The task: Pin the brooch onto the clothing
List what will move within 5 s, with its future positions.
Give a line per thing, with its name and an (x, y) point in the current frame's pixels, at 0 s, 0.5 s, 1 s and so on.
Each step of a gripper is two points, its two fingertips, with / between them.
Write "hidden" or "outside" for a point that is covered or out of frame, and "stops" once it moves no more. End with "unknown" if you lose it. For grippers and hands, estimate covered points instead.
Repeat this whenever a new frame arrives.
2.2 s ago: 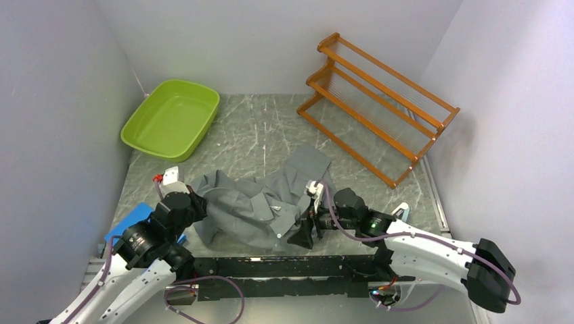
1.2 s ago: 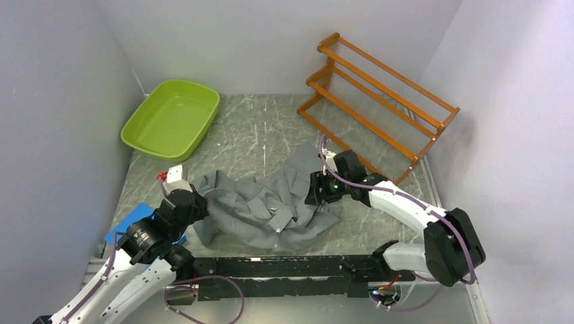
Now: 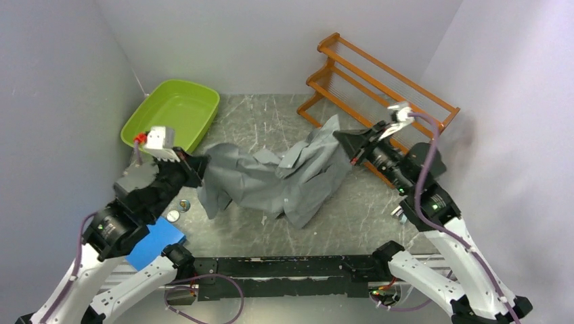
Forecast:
grey button-up shirt: (274, 176) (276, 148) (287, 174) (282, 208) (283, 197) (283, 189) stops
robot's left gripper: (210, 155)/(210, 155) (179, 93)/(179, 93) (175, 94)/(175, 94) (237, 118)/(237, 118) (225, 109)/(225, 109) (206, 91)/(232, 88) (202, 154)/(226, 146) (224, 224)/(240, 210) (234, 220)/(247, 209) (234, 229)/(235, 229) (223, 242)/(223, 242)
robot's right gripper: (336, 130)/(336, 130) (389, 99)/(390, 98) (401, 103)/(401, 103) (324, 132)/(324, 132) (322, 110)/(323, 110) (314, 86)/(336, 89) (315, 149)/(334, 151) (314, 180)/(330, 184) (314, 182)/(329, 186) (313, 183)/(329, 186) (331, 183)/(351, 191)

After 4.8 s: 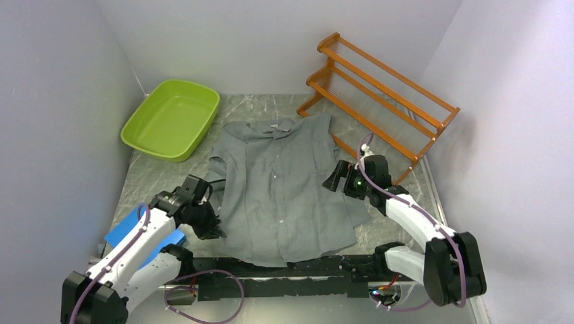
robot's left gripper: (224, 236)/(224, 236) (220, 243)/(220, 243) (223, 240)/(223, 240) (222, 239)/(223, 239) (206, 228)/(228, 216) (244, 210)/(264, 208) (284, 221)/(293, 221) (284, 236)/(292, 236) (282, 215)/(301, 215) (237, 183)/(254, 173) (199, 191)/(216, 176)
robot's right gripper: (324, 183)/(343, 190) (341, 197)/(356, 205) (356, 200)/(356, 201) (376, 184)/(377, 184) (377, 167)/(397, 184) (329, 186)/(350, 191) (322, 211)/(330, 212) (336, 220)/(339, 222) (330, 208)/(337, 210) (322, 202)/(332, 205) (314, 193)/(327, 195)

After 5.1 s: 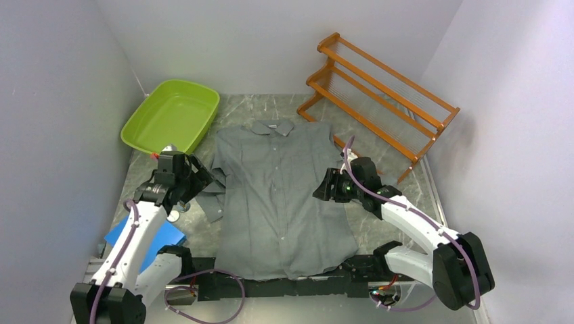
robot's left gripper: (196, 192)/(214, 178) (196, 191)/(212, 183) (199, 191)/(209, 186) (195, 196)/(210, 186) (197, 191)/(200, 189) (179, 164)/(179, 164) (155, 158)/(155, 158) (140, 155)/(142, 154) (138, 166)/(156, 154) (166, 191)/(189, 174) (192, 213)/(211, 195)

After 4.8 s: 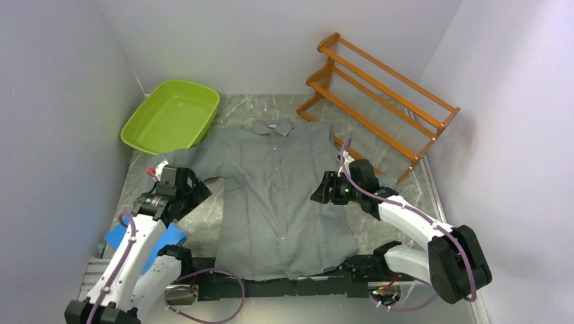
round blue patterned brooch: hidden (184, 205) (184, 205) (183, 203) (182, 201) (181, 199) (187, 192) (200, 190) stops
robot's left gripper: (187, 210)/(207, 193) (190, 211)/(205, 194) (176, 210)/(184, 192) (181, 210)/(188, 196) (179, 209)/(186, 195) (176, 208)/(182, 196) (180, 197)/(183, 191) (191, 192)/(193, 188) (193, 194)/(200, 186) (189, 187)/(198, 177) (194, 189)/(199, 182)
robot's right gripper: (311, 197)/(324, 198) (312, 197)/(324, 198) (312, 197)/(324, 198) (312, 197)/(324, 198) (312, 197)/(324, 198) (312, 197)/(324, 198) (312, 197)/(324, 198) (312, 197)/(324, 198) (306, 186)/(323, 185) (256, 178)/(265, 175) (218, 187)/(222, 186)

